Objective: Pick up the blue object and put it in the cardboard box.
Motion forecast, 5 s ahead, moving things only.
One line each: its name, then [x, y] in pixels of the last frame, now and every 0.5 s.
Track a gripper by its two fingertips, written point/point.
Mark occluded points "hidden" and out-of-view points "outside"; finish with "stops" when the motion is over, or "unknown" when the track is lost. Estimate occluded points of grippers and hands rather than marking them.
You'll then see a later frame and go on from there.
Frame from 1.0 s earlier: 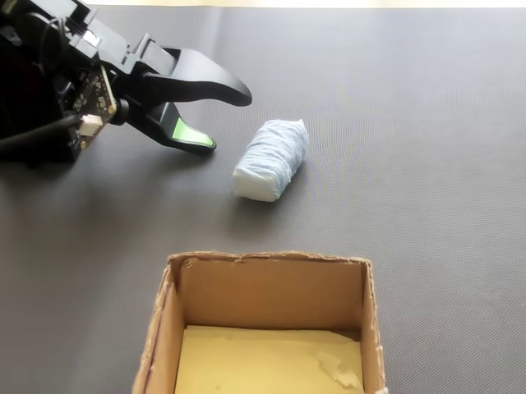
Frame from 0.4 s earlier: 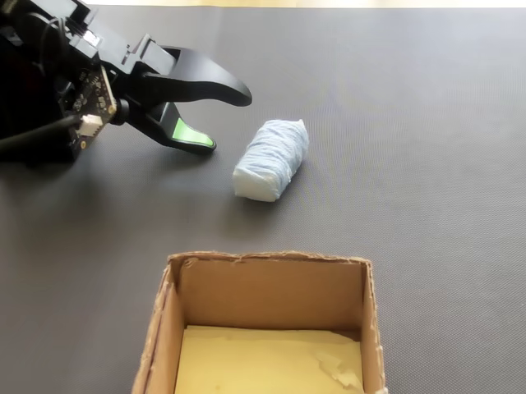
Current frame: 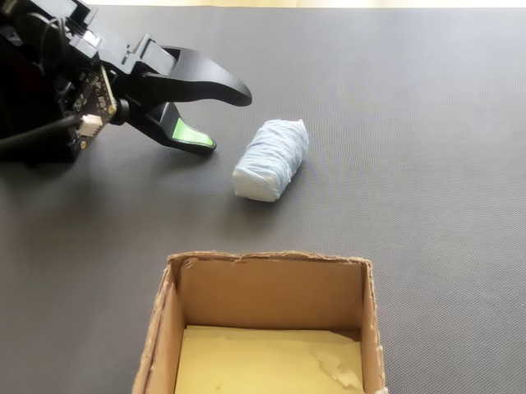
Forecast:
light blue yarn roll: [271, 160] [271, 160] [271, 160] [271, 160] [271, 160] [271, 160] [271, 160] [274, 163] [282, 165] [287, 161] [297, 135]
black robot gripper: [249, 102]/[214, 148] [249, 102]/[214, 148] [249, 102]/[214, 148] [249, 102]/[214, 148] [251, 103]/[212, 145] [255, 105]/[209, 138] [274, 112]/[219, 131] [287, 145]/[229, 152] [311, 164]/[254, 169] [317, 166]/[268, 169] [330, 132]/[281, 158]

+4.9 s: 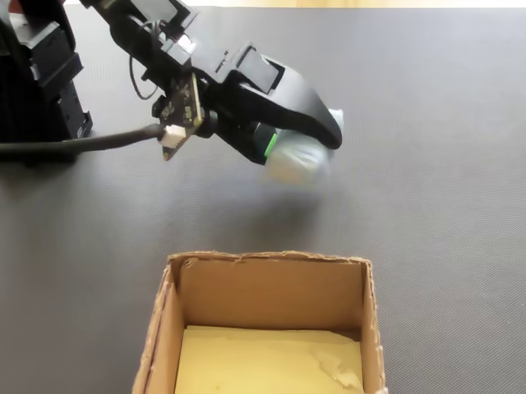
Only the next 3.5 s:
light blue yarn roll: [304, 147] [266, 89] [284, 153] [249, 296] [265, 356] stops
black robot gripper: [338, 145]/[288, 167] [298, 79]/[253, 123] [310, 161]/[261, 175] [272, 312]/[251, 302] [276, 234]/[265, 263] [307, 71]/[284, 122] [282, 88]/[255, 134] [257, 105]/[225, 146]

